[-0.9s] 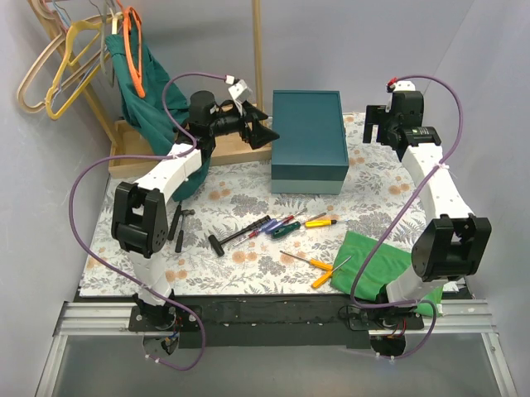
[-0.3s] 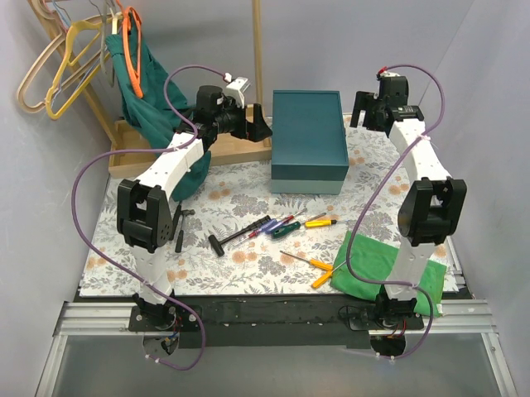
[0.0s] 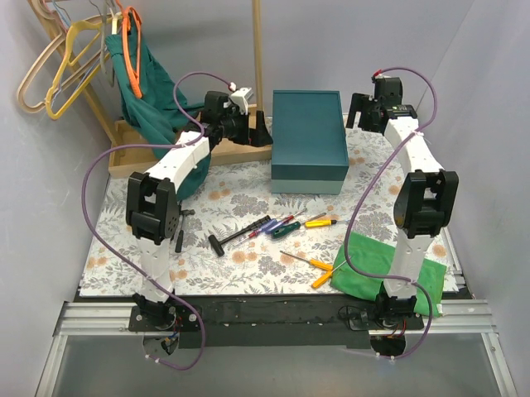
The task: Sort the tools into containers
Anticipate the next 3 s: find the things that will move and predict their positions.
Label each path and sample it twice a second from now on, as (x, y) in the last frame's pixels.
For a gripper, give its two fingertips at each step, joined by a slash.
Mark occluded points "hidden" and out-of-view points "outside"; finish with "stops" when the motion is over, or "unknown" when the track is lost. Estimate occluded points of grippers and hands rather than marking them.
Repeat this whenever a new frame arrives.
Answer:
robot's right gripper: (350, 125)/(375, 129) (346, 127)/(369, 131) (344, 131)/(363, 138) (349, 131)/(368, 138) (378, 137)/(398, 143) (382, 137)/(404, 142) (388, 137)/(411, 141)

